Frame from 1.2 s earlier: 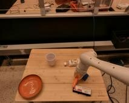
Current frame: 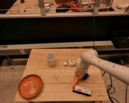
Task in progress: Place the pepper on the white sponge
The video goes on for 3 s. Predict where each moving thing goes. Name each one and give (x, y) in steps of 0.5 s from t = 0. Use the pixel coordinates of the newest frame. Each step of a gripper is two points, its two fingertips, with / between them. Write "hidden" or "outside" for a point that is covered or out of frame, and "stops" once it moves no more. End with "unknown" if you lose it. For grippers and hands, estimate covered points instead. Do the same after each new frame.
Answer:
orange pepper: (76, 80) (76, 79) (76, 78) (77, 78) (78, 78) (79, 77) (79, 76)
robot's right gripper: (77, 78)/(75, 77) (78, 79)/(74, 76) (80, 79)/(73, 74) (79, 77)/(76, 75) (79, 76)/(77, 75) (83, 78)/(74, 71) (85, 78)/(75, 70)

